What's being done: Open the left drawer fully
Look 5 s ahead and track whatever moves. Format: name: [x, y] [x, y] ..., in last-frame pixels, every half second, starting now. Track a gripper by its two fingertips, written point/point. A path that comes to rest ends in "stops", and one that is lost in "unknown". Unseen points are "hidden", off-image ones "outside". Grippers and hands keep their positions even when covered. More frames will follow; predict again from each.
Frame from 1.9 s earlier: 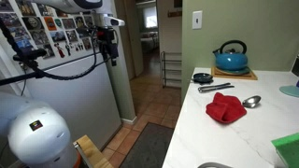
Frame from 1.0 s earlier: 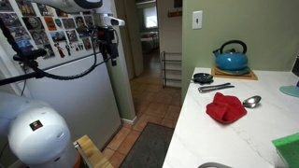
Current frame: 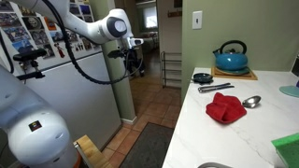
gripper: [143, 76]/[133, 76] [158, 87]/[148, 88] [168, 95]/[157, 96] [170, 94]/[158, 95] [174, 98]/[163, 101] [180, 102]/[170, 106] [184, 106]/[175, 110] [186, 106]/[176, 111] [187, 107]/[177, 112] [187, 108]/[181, 110] [185, 107]/[183, 108]

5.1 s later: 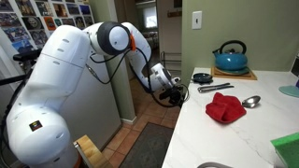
wooden cutlery drawer: hidden [202, 123] [184, 120] [173, 118] [173, 118] [173, 118] [173, 118] [173, 118] [172, 117] [170, 117] [162, 115]
gripper: [184, 107]/[183, 108] [179, 106]/[177, 107] [163, 104]/[161, 104] [153, 100]/[148, 102] [152, 90]/[144, 94] [153, 78]/[145, 83] [160, 85]/[156, 85] [160, 92]/[160, 92] [159, 94]/[159, 94] [156, 93]/[156, 93] [149, 92]/[148, 92]

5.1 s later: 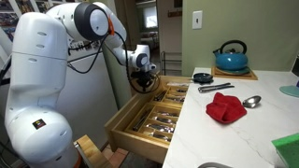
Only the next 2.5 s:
wooden cutlery drawer: [160, 115] [149, 113] [145, 112] stops
gripper: [145, 91]/[145, 91] [136, 87]/[135, 87] [142, 80]/[142, 80] [146, 76]/[141, 75] [146, 72]/[135, 71] unknown

